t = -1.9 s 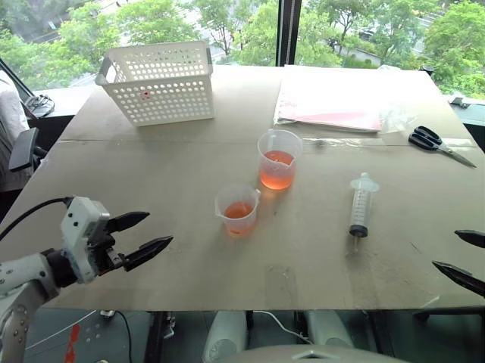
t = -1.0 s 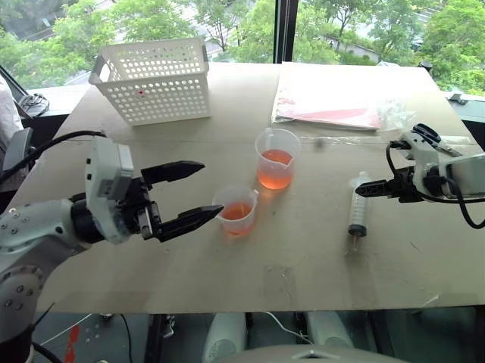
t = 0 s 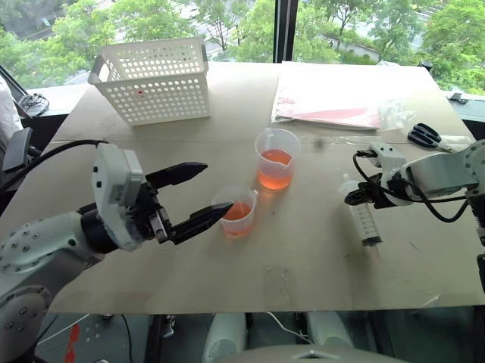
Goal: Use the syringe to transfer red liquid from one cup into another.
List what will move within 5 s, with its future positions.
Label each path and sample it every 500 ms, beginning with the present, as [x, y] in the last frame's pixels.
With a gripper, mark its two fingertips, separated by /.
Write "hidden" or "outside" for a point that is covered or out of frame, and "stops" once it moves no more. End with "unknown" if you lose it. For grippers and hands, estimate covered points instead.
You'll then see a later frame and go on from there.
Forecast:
large clear plastic syringe: [361, 212] [309, 75] [286, 111] [275, 127] [273, 130] [276, 129] [279, 126] [281, 122] [281, 120] [274, 93] [244, 103]
left gripper: [208, 166]/[233, 203] [170, 131]/[203, 154] [183, 78]/[220, 101] [211, 54]/[245, 77] [246, 64]/[271, 91] [264, 71]/[279, 92] [271, 73]/[281, 87] [278, 75]/[282, 82] [278, 73]/[281, 78] [243, 77]/[257, 91] [204, 74]/[224, 84]
right gripper: [344, 201]/[352, 194] [298, 58]/[317, 51] [275, 100]/[297, 92] [262, 119]/[285, 110] [260, 123]/[283, 114] [264, 123]/[286, 114] [267, 121]/[289, 112] [269, 119]/[291, 111] [269, 121]/[291, 112] [260, 93]/[286, 85] [230, 106]/[257, 93]

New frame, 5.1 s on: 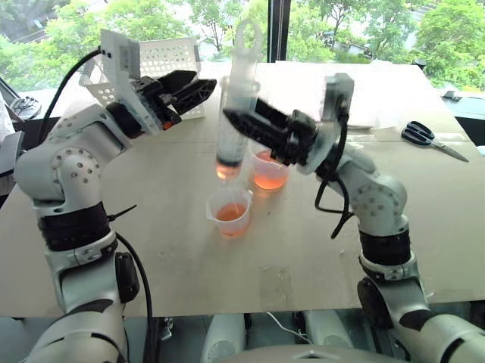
large clear plastic syringe: [237, 107] [222, 155] [227, 164] [232, 162] [230, 161] [224, 166] [221, 162] [235, 138] [306, 131] [376, 212] [374, 216]
left gripper: [197, 73]/[217, 81] [199, 75]/[220, 93] [198, 95]/[218, 118] [196, 107]/[213, 126] [227, 110]/[232, 116] [222, 116]/[227, 122] [217, 112]/[223, 118] [207, 96]/[216, 104] [196, 127]/[209, 138] [239, 193]/[249, 223] [229, 167]/[244, 193]
right gripper: [223, 110]/[250, 97] [210, 163]/[231, 142] [216, 171]/[236, 152] [219, 167]/[239, 150] [217, 168]/[236, 150] [212, 169]/[232, 150] [208, 160]/[229, 141] [222, 132]/[245, 117] [293, 121]/[316, 110] [358, 200]/[374, 189] [362, 188]/[380, 174]

